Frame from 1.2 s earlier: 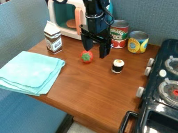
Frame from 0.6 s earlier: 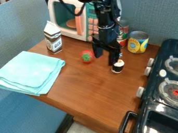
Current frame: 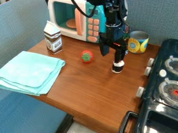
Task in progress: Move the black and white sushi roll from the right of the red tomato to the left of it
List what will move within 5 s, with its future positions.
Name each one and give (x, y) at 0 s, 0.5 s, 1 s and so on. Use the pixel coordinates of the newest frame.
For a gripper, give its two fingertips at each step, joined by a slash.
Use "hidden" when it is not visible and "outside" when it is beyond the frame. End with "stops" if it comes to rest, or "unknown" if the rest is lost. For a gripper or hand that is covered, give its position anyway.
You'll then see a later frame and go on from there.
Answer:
black and white sushi roll: (118, 66) (118, 66) (118, 66) (118, 64) (118, 59) (117, 55) (98, 47) (82, 39) (76, 38) (72, 39) (70, 45)
black robot gripper: (104, 55)/(117, 62) (109, 61)/(122, 67) (110, 66)/(123, 72) (111, 65)/(123, 71) (113, 61)/(122, 66) (112, 58)/(121, 62) (94, 50)/(103, 53) (78, 43)/(87, 46) (71, 42)/(80, 45) (67, 43)/(76, 46) (65, 49)/(75, 51)

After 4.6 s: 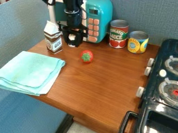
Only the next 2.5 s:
black and white sushi roll: (72, 40) (70, 46) (66, 47) (66, 50) stops
black robot gripper: (68, 44)/(77, 47) (65, 50)/(74, 52) (61, 51)/(70, 53) (60, 52)/(72, 54) (59, 54)/(73, 57) (58, 48)/(73, 51)

